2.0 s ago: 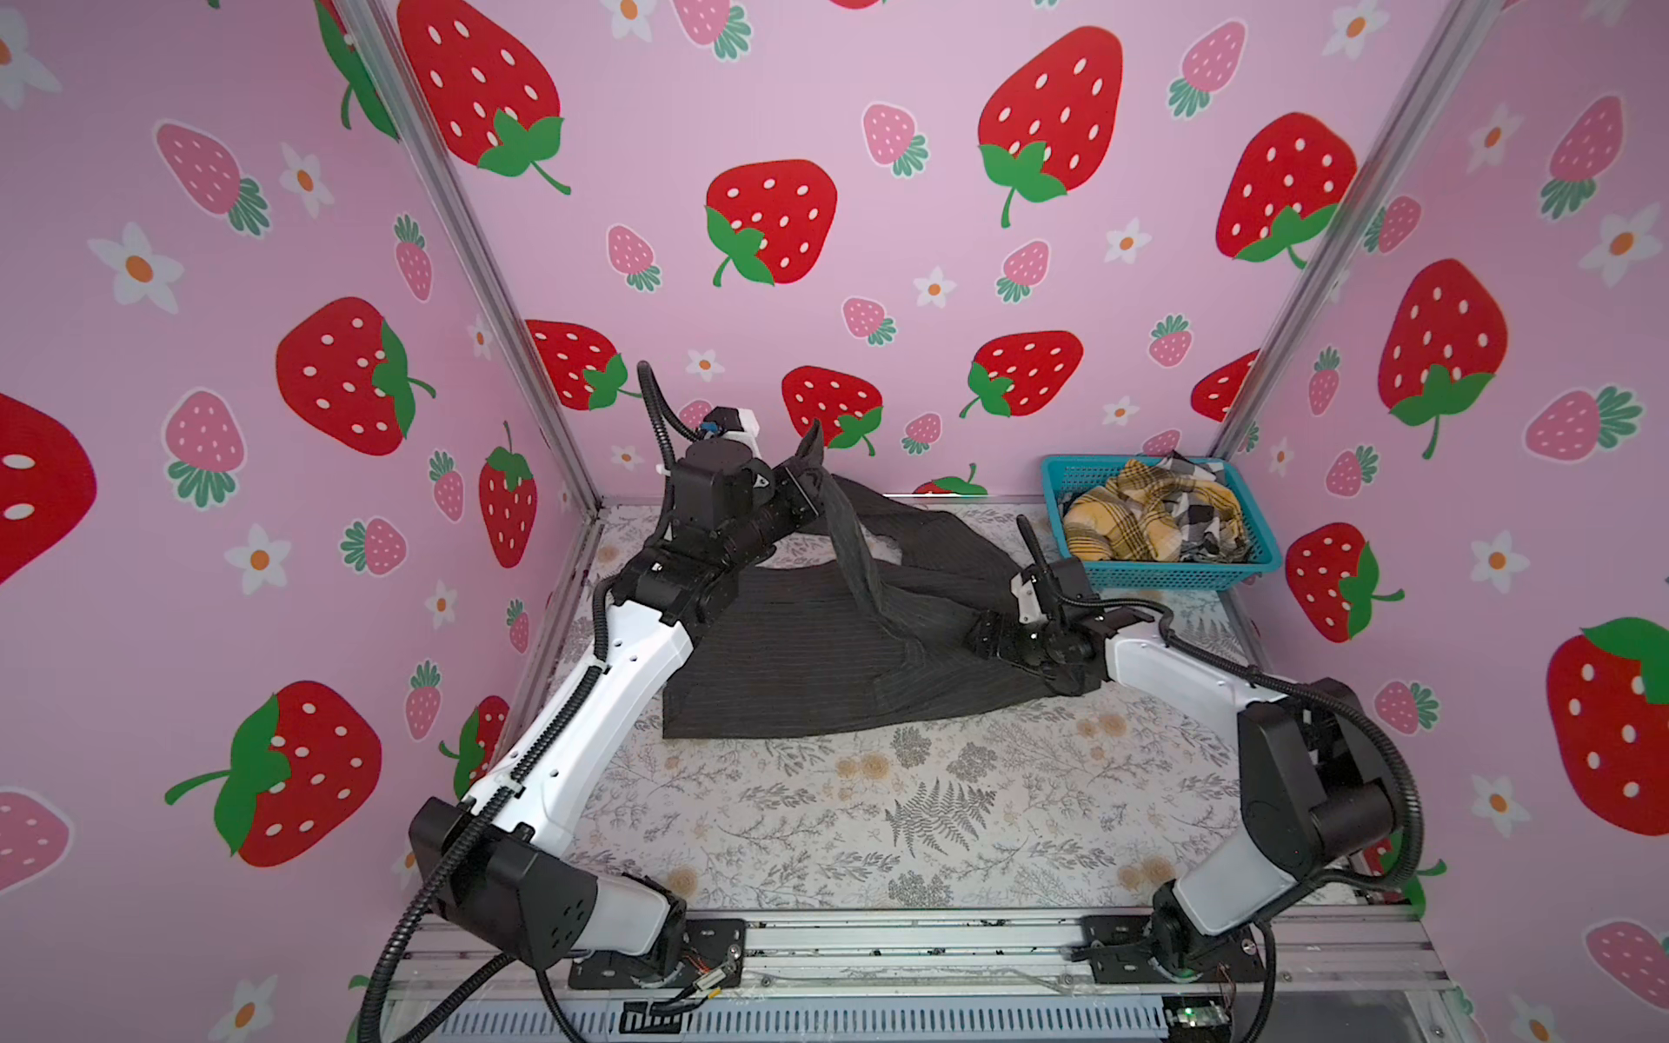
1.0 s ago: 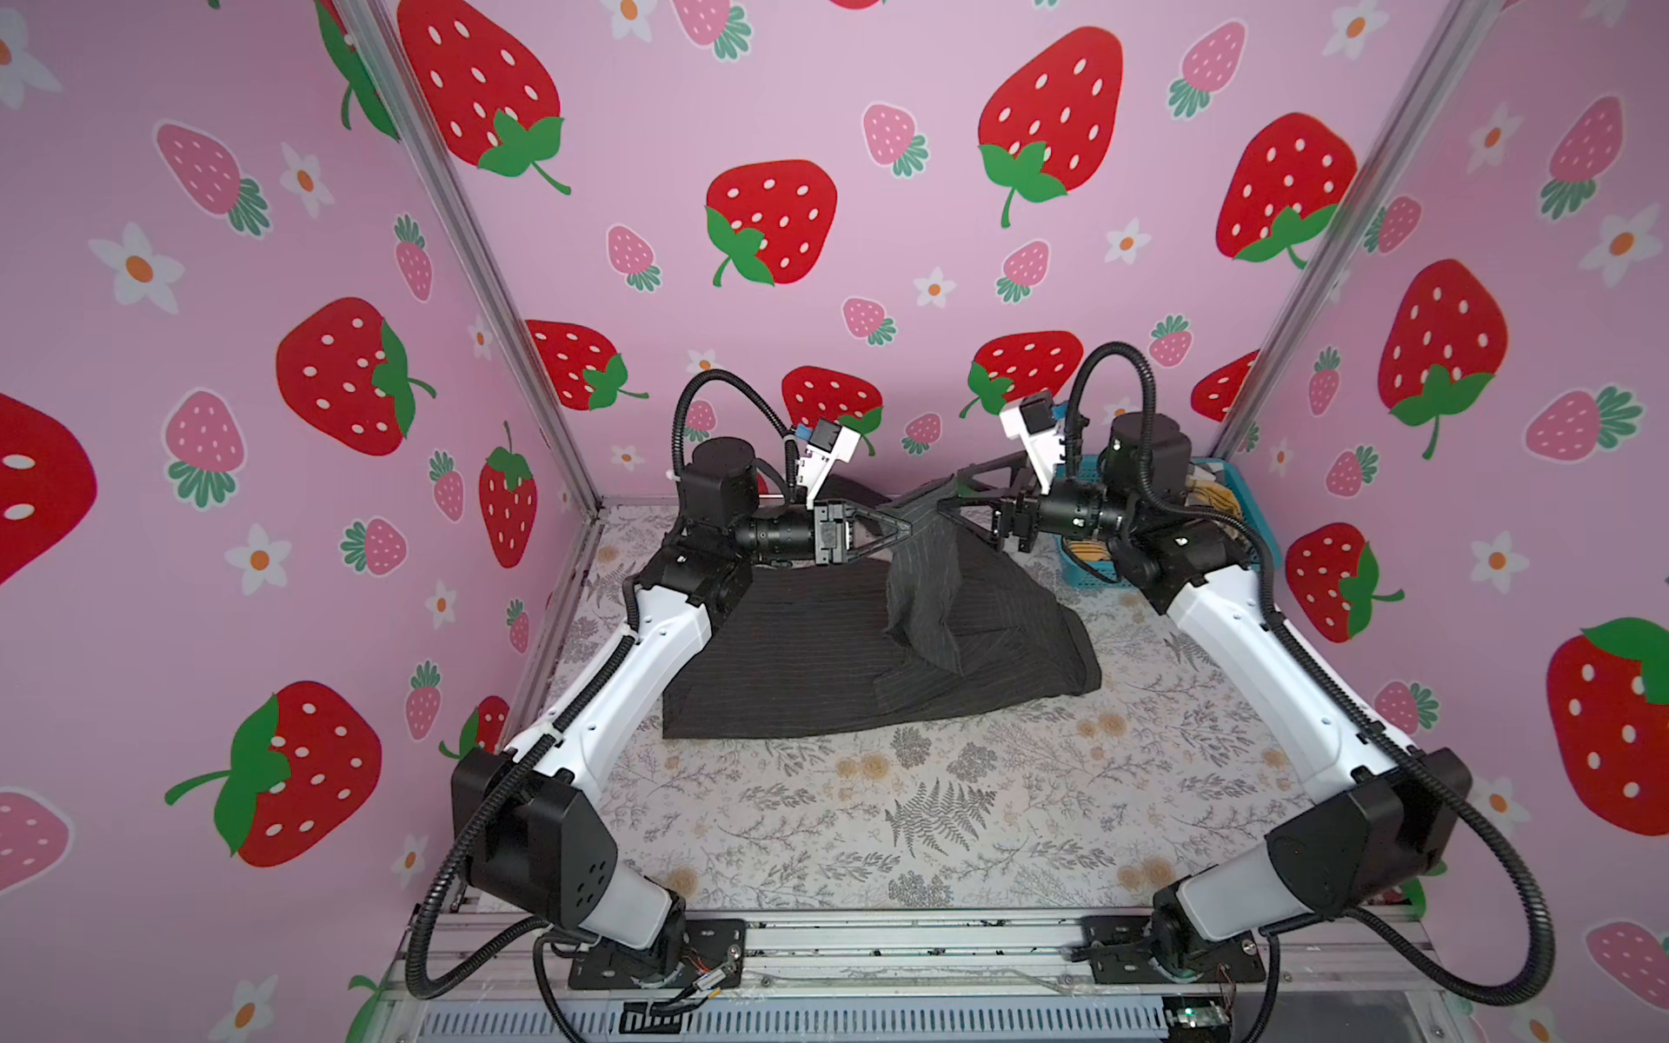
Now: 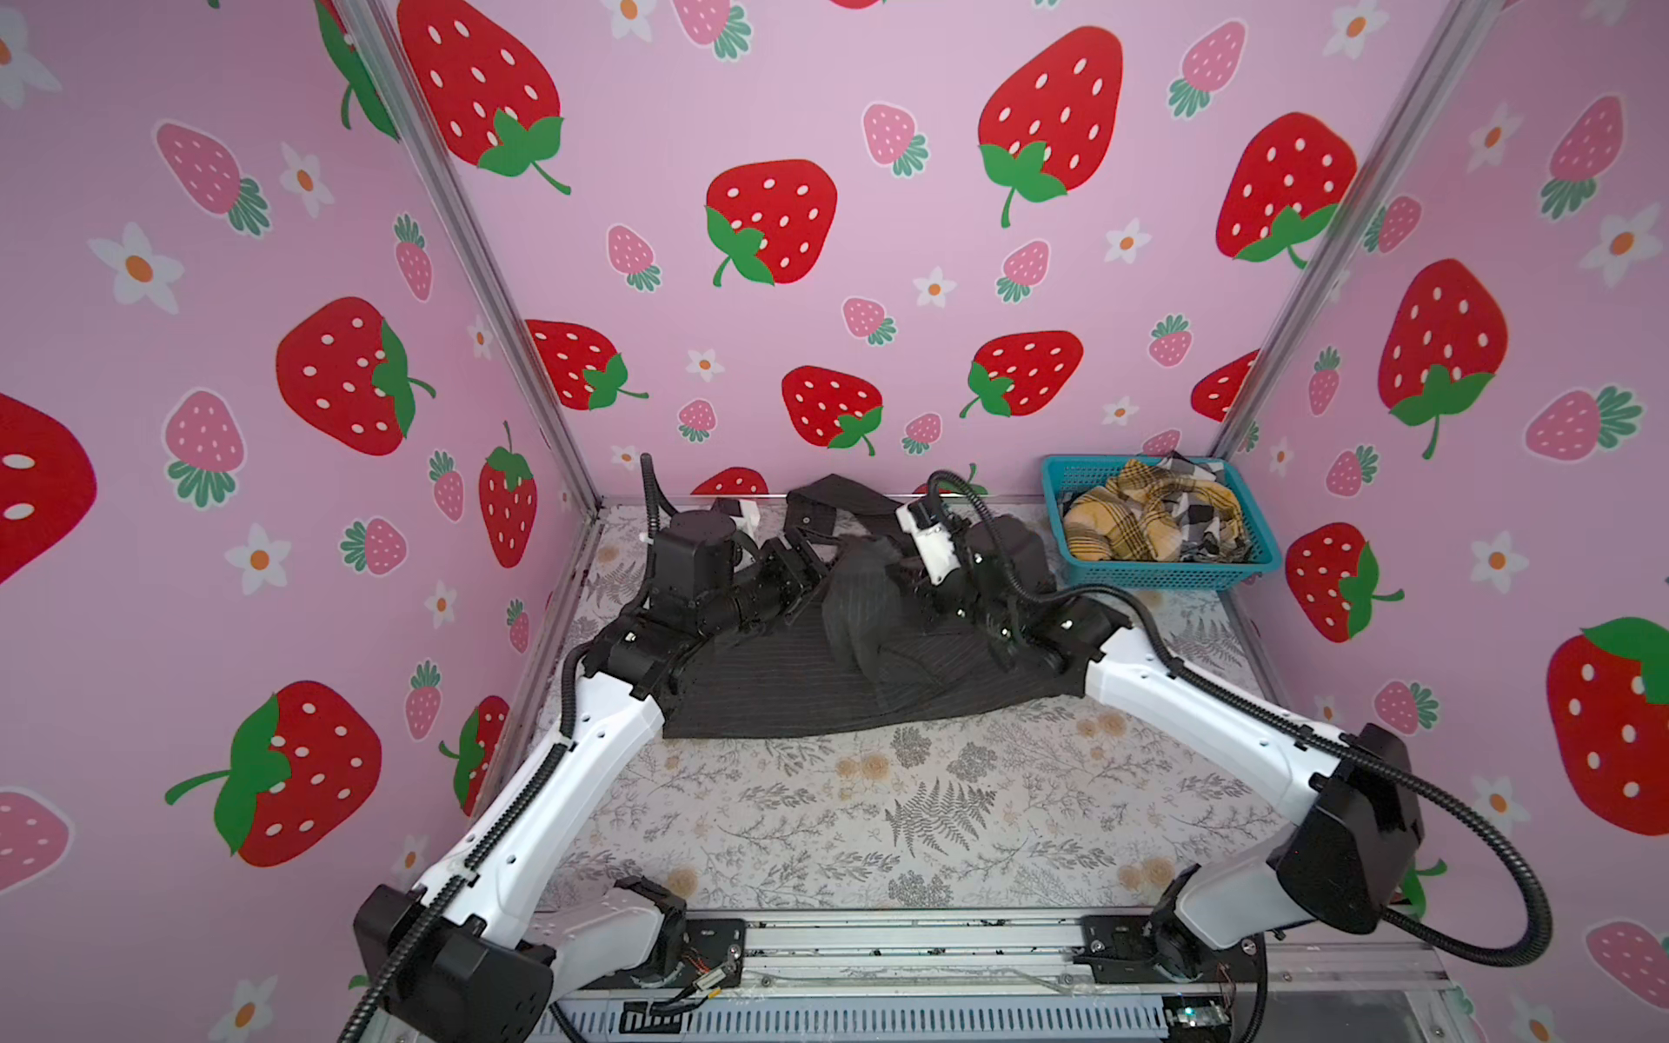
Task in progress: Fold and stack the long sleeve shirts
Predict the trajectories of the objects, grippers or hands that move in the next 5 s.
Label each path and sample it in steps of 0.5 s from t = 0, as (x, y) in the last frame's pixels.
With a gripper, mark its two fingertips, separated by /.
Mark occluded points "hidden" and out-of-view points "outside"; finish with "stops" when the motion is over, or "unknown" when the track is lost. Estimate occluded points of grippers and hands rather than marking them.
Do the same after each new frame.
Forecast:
robot's left gripper: (816, 578)/(843, 543) (818, 641)/(832, 591) (810, 652)/(820, 618) (799, 615)/(799, 615) (815, 548)/(815, 548) (789, 522)/(789, 521) (784, 537)/(784, 536) (749, 595)/(749, 595) (708, 675)/(709, 675) (699, 700)/(714, 677) (706, 726)/(713, 715)
robot's right gripper: (890, 566)/(891, 565) (834, 628)/(835, 627) (829, 652)/(831, 651) (838, 656)/(885, 624) (1000, 624)/(1034, 657) (979, 635)/(995, 669) (981, 638)/(983, 643) (992, 631)/(992, 631) (996, 660)/(996, 660) (986, 648)/(995, 669) (979, 654)/(987, 668)

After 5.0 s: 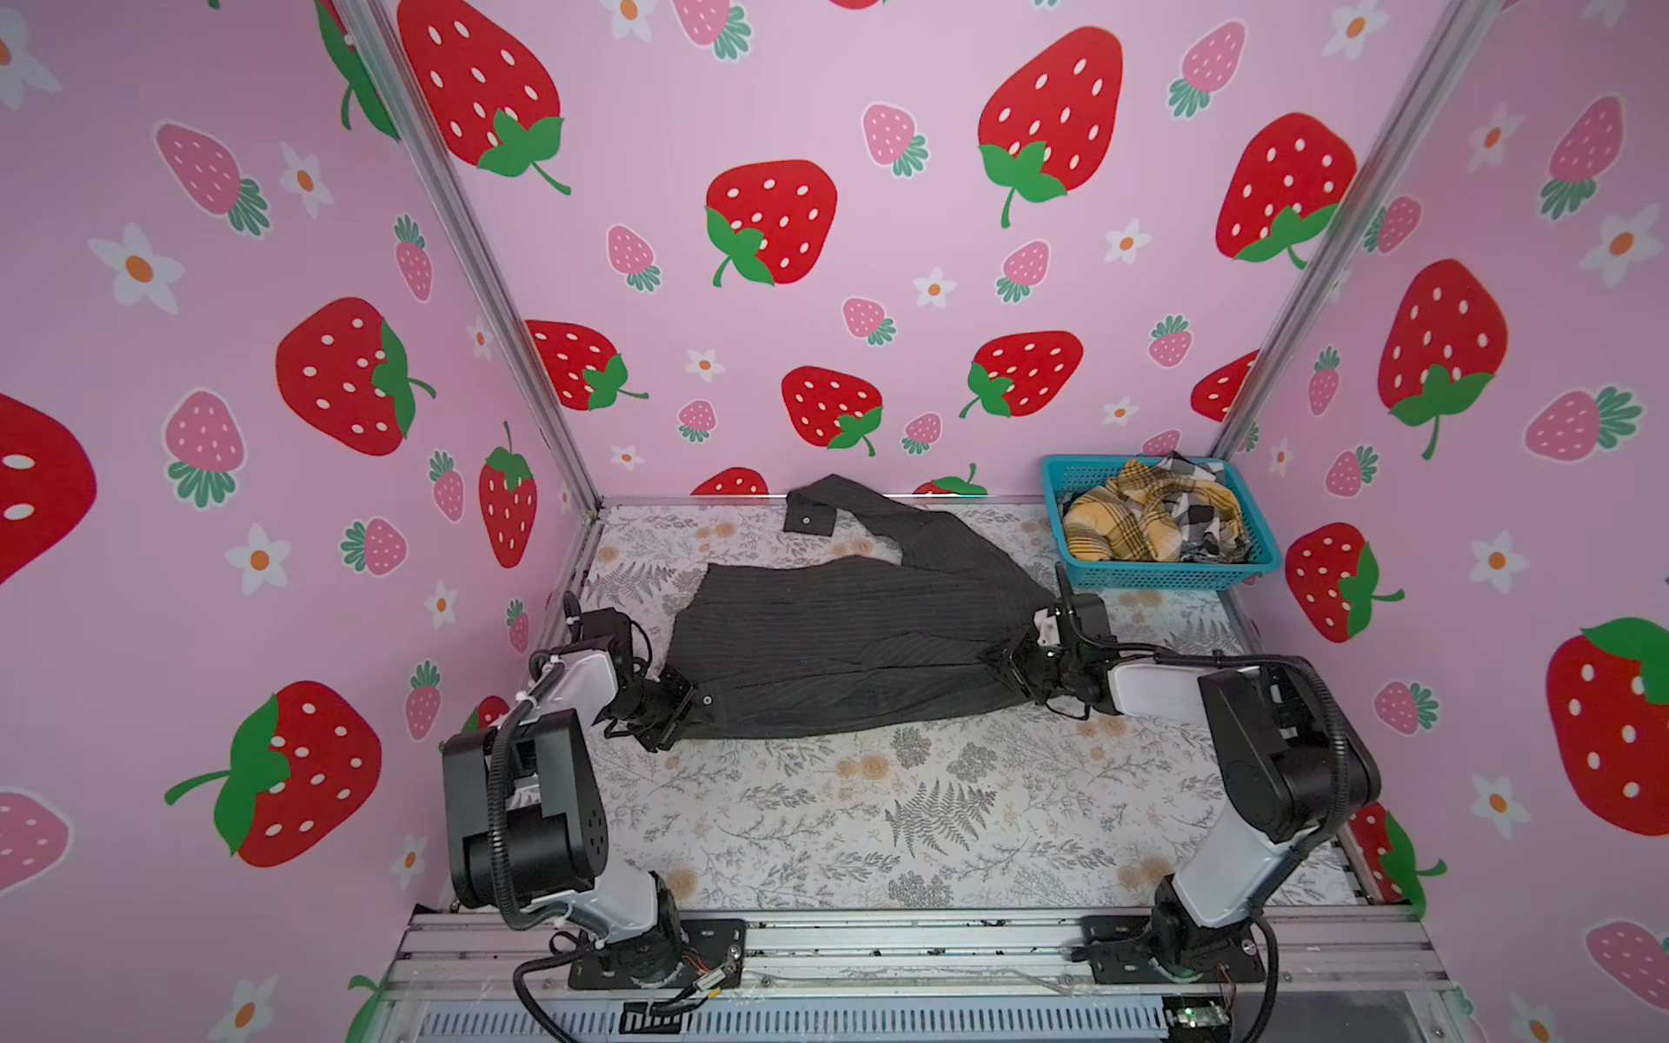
robot's left gripper: (709, 722)/(711, 718) (714, 712)/(714, 712) (702, 613)/(702, 613) (704, 704)/(704, 704) (702, 690)/(702, 690) (687, 684)/(687, 684) (684, 751)/(684, 751) (654, 706)/(675, 682) (671, 702)/(695, 679) (673, 713)/(692, 697) (681, 690)/(682, 690)
robot's right gripper: (980, 655)/(987, 667) (979, 657)/(979, 657) (987, 646)/(987, 646) (976, 680)/(976, 680) (981, 670)/(981, 671) (982, 671)/(982, 671) (981, 676)/(984, 680) (994, 659)/(1021, 680) (968, 626)/(987, 633) (967, 667)/(985, 673) (966, 659)/(985, 666)

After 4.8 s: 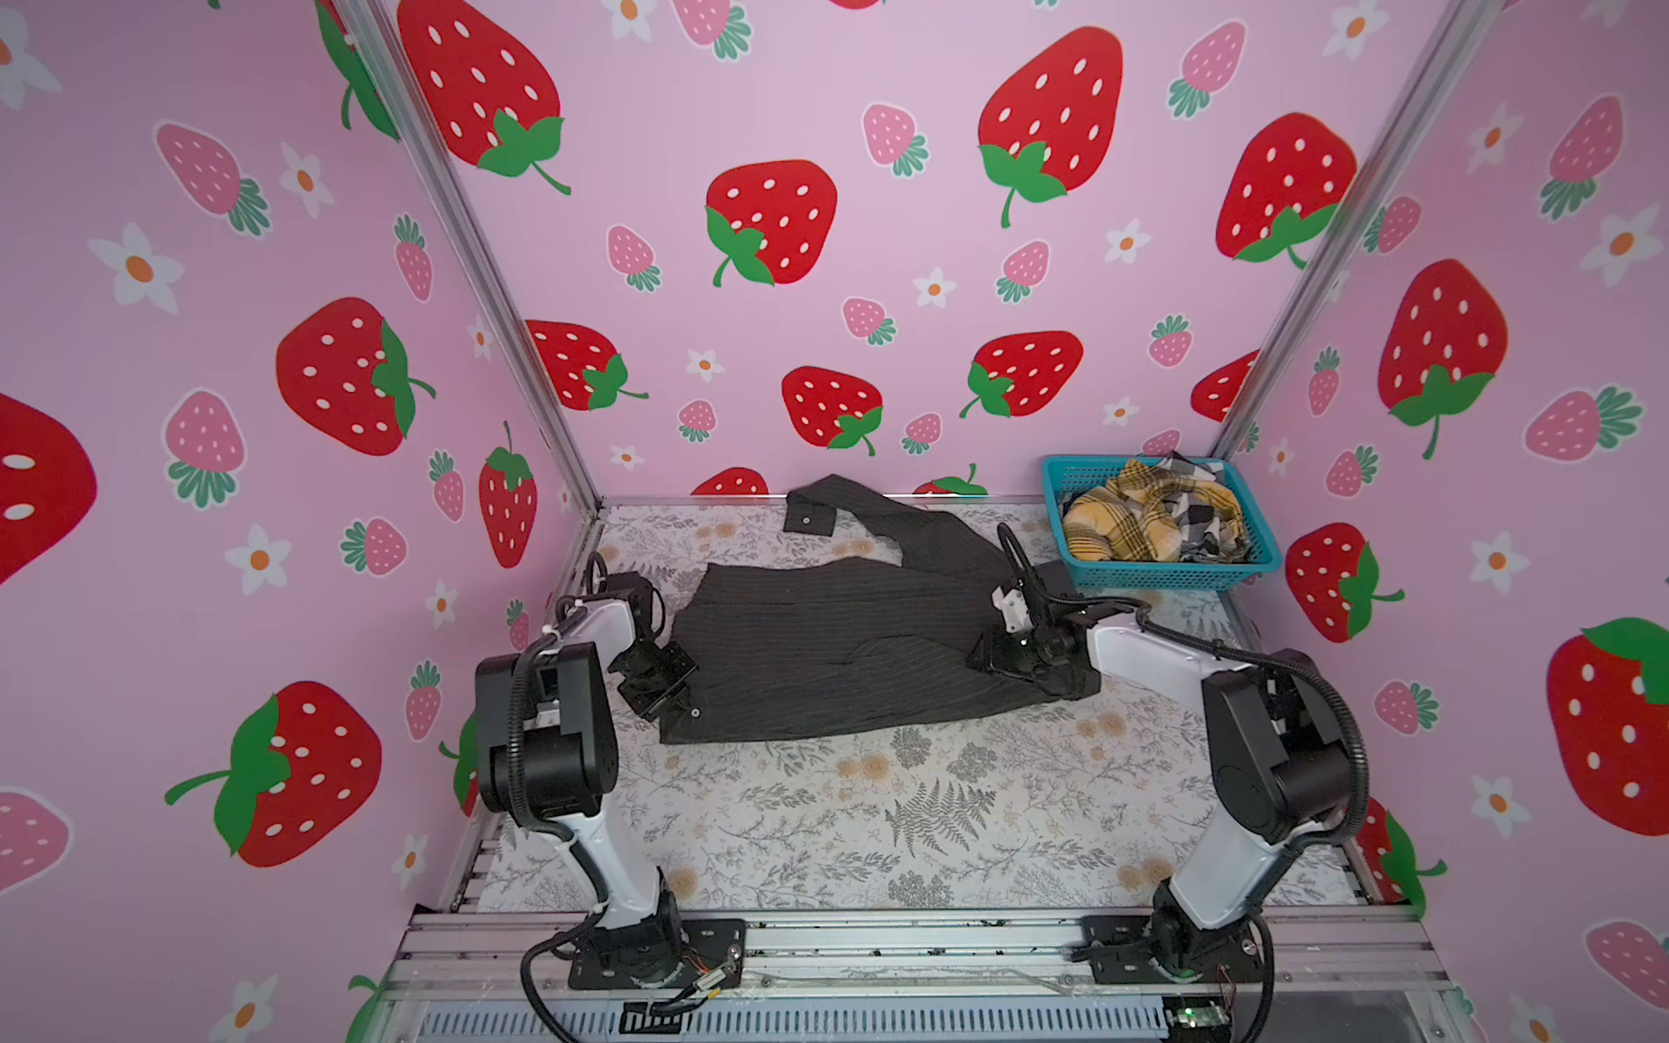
robot's left gripper: (687, 705)/(687, 705) (675, 681)/(675, 681) (664, 673)/(685, 655) (726, 715)/(726, 715) (688, 741)/(702, 725) (654, 598)/(688, 571) (665, 588)/(694, 570) (693, 592)/(705, 585) (700, 589)/(700, 588) (694, 574)/(694, 574) (682, 623)/(683, 623)
robot's right gripper: (966, 661)/(984, 668) (966, 658)/(984, 665) (970, 654)/(994, 662) (994, 695)/(1015, 699) (986, 731)/(1020, 737) (963, 551)/(1003, 556) (956, 560)/(982, 561) (960, 561)/(977, 562) (958, 550)/(960, 550) (979, 526)/(979, 526) (989, 580)/(989, 580)

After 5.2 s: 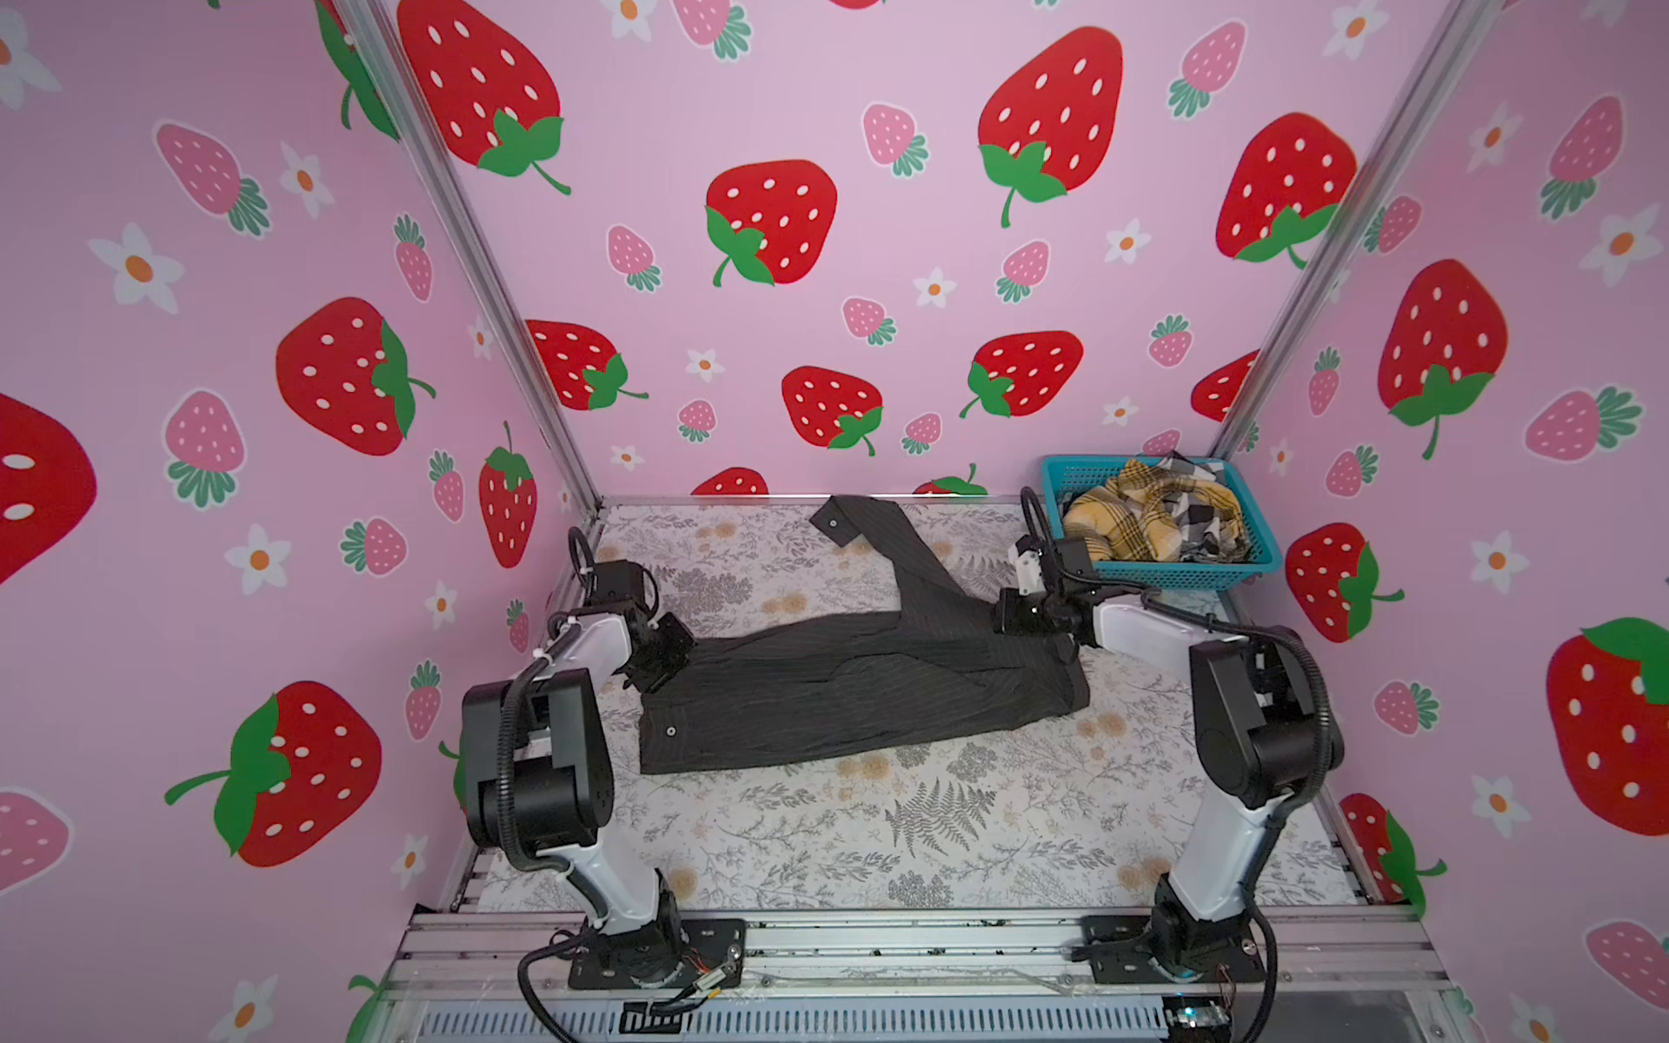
dark grey long sleeve shirt: (874, 670) (874, 670) (874, 670) (877, 687) (889, 722) stops
robot's left gripper: (685, 660)/(686, 660) (633, 682)/(663, 651) (712, 678)/(713, 677) (699, 682)/(699, 682) (693, 668)/(711, 653) (748, 627)/(764, 609) (770, 639)/(791, 614) (810, 620)/(833, 579) (852, 640)/(885, 603) (856, 665)/(899, 645) (874, 658)/(900, 641)
robot's right gripper: (992, 613)/(992, 613) (992, 611)/(1022, 616) (933, 622)/(945, 621) (961, 673)/(970, 673) (937, 621)/(971, 621) (887, 561)/(926, 552) (907, 565)/(907, 565) (882, 582)/(882, 582) stops

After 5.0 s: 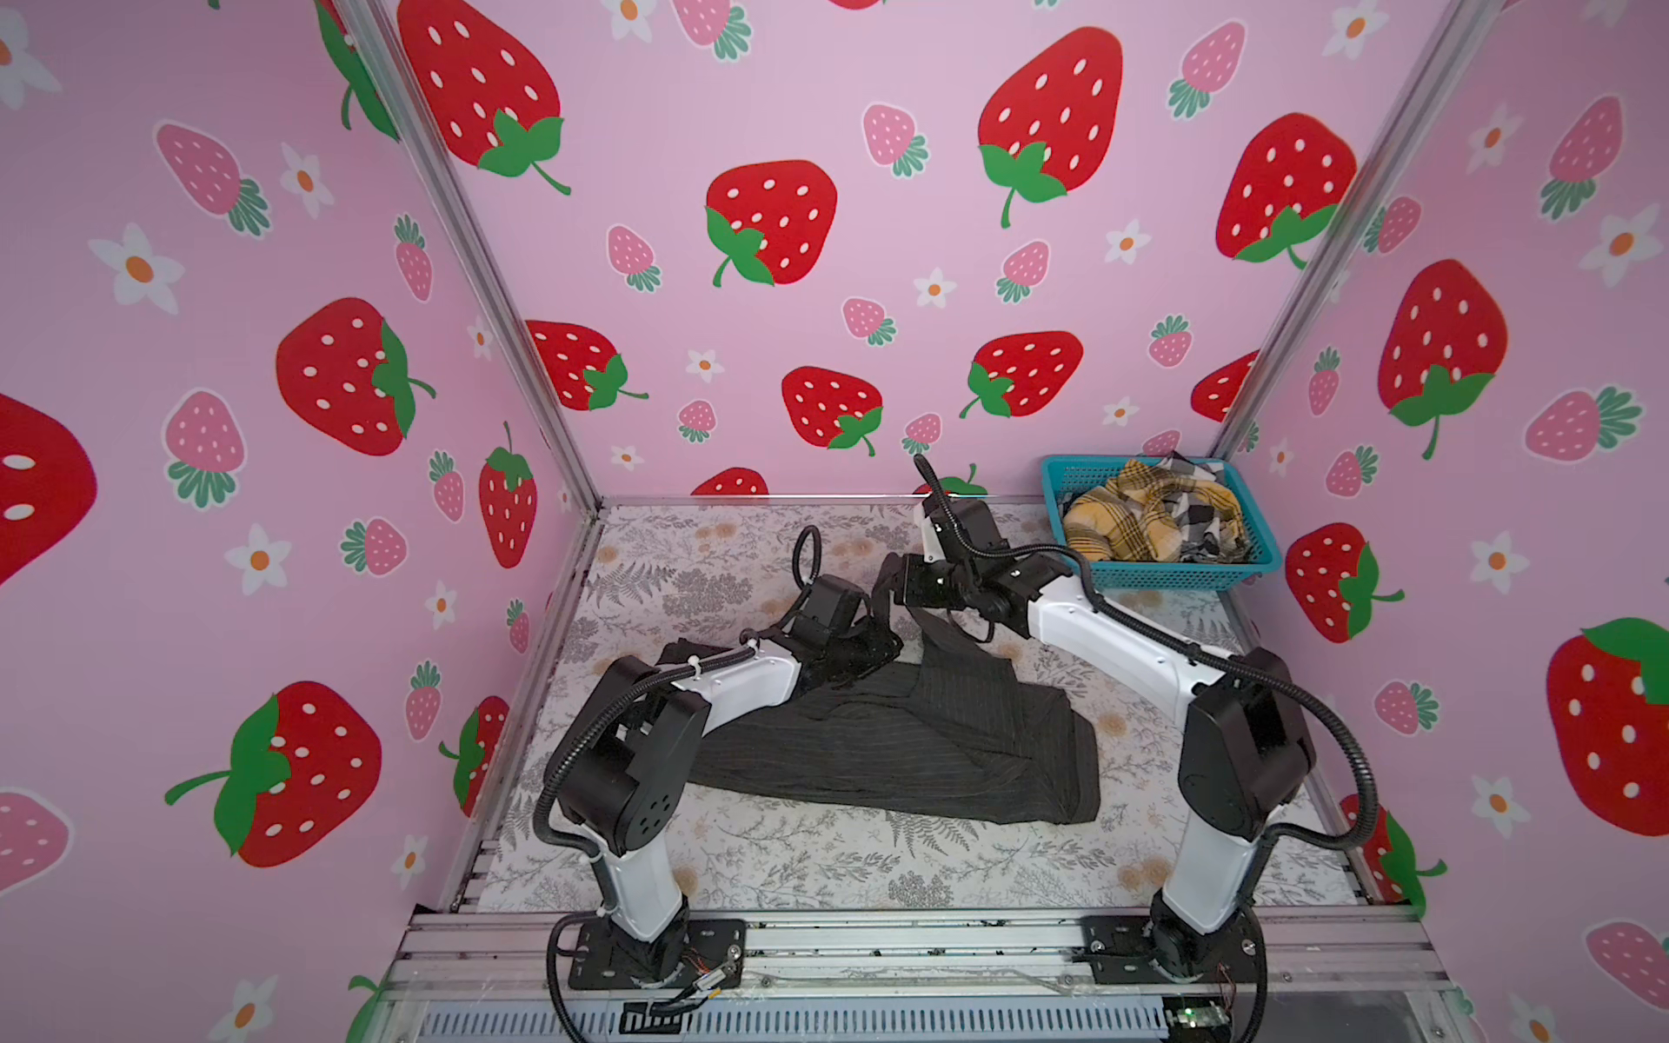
robot's left gripper: (874, 658)/(900, 641) (865, 624)/(865, 624) (781, 680)/(781, 680) (719, 754)/(755, 726) (750, 785)/(754, 727) (759, 773)/(755, 719) (764, 742)/(759, 697) (762, 695)/(762, 694) (726, 623)/(726, 622) stops
robot's right gripper: (893, 579)/(893, 579) (896, 576)/(896, 576) (883, 658)/(920, 662) (883, 667)/(918, 670) (880, 665)/(911, 667) (879, 669)/(906, 670) (900, 696)/(927, 698) (949, 736)/(966, 739) (1009, 706)/(1021, 709) (992, 653)/(1027, 670) (982, 666)/(1006, 695)

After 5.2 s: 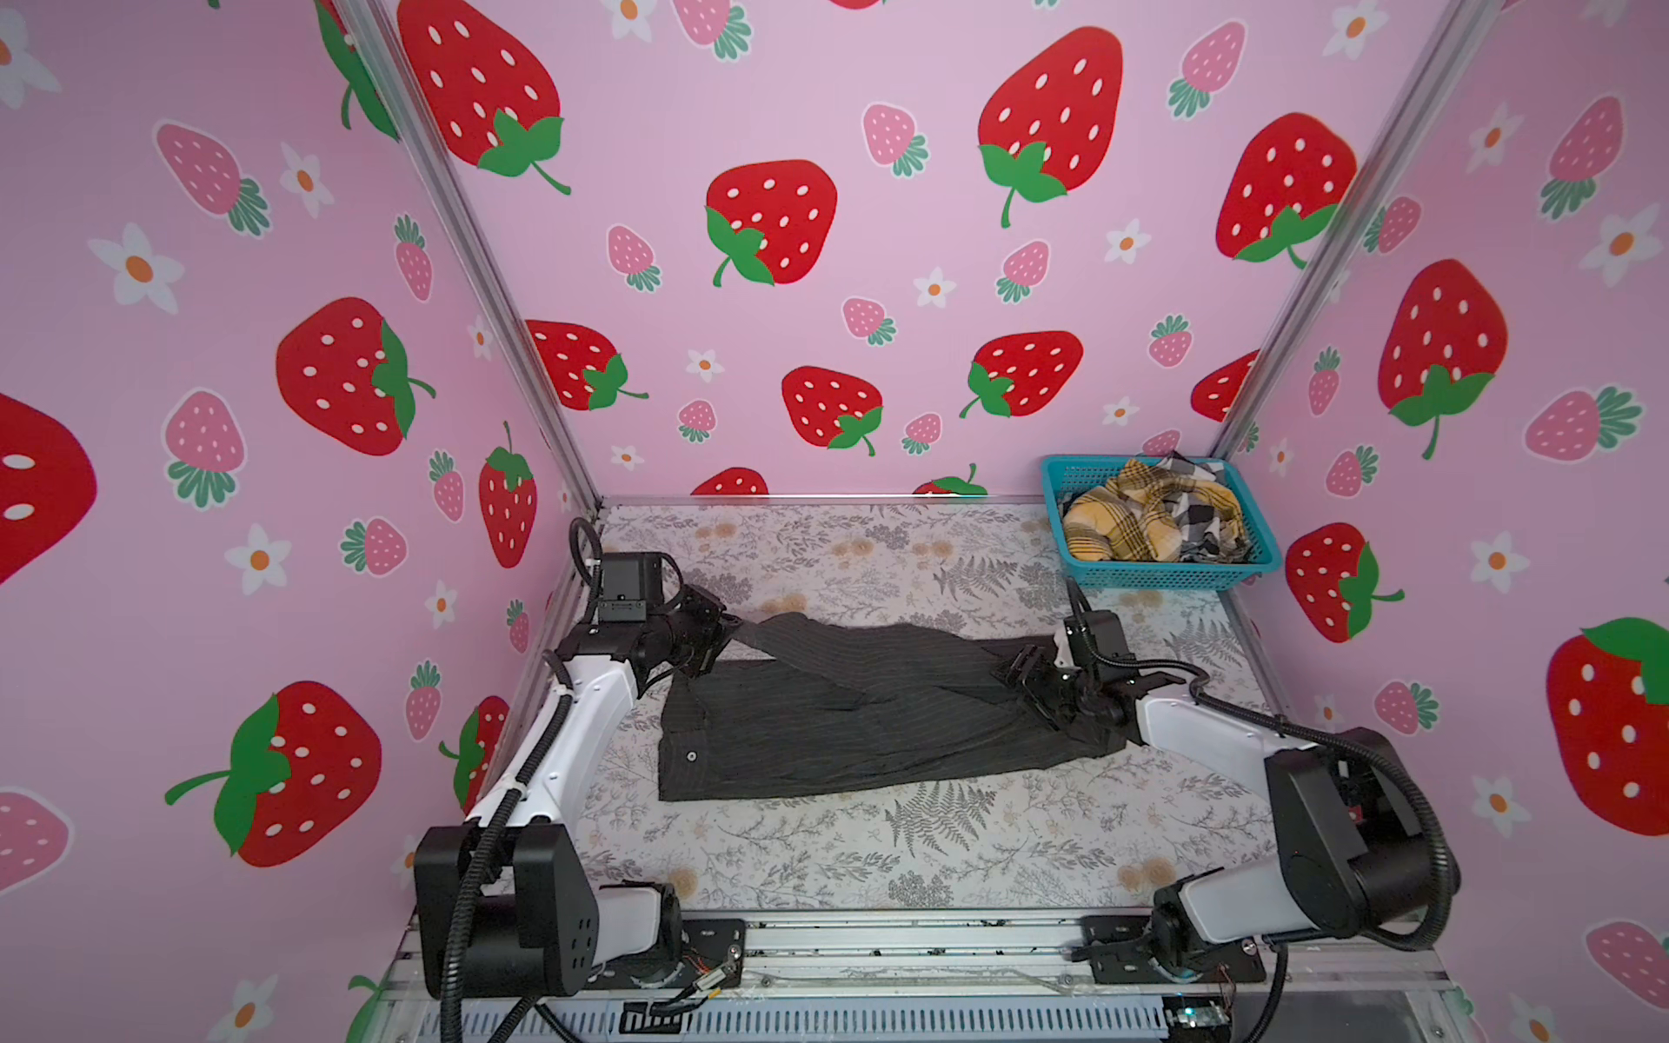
robot's left gripper: (737, 621)/(738, 620) (737, 624)/(738, 623) (726, 570)/(727, 569) (718, 708)/(718, 707) (709, 662)/(710, 661) (692, 712)/(707, 691) (664, 672)/(678, 656) (720, 687)/(720, 687) (714, 705)/(714, 705) (807, 757)/(815, 753) (807, 719)/(810, 717)
robot's right gripper: (993, 671)/(1015, 700) (1003, 667)/(1012, 682) (1015, 647)/(1015, 647) (1014, 701)/(1014, 701) (1013, 699)/(1013, 699) (999, 696)/(1006, 707) (1018, 686)/(1036, 699) (1014, 672)/(1021, 675) (999, 662)/(1010, 666) (941, 559)/(968, 563) (909, 700)/(928, 701)

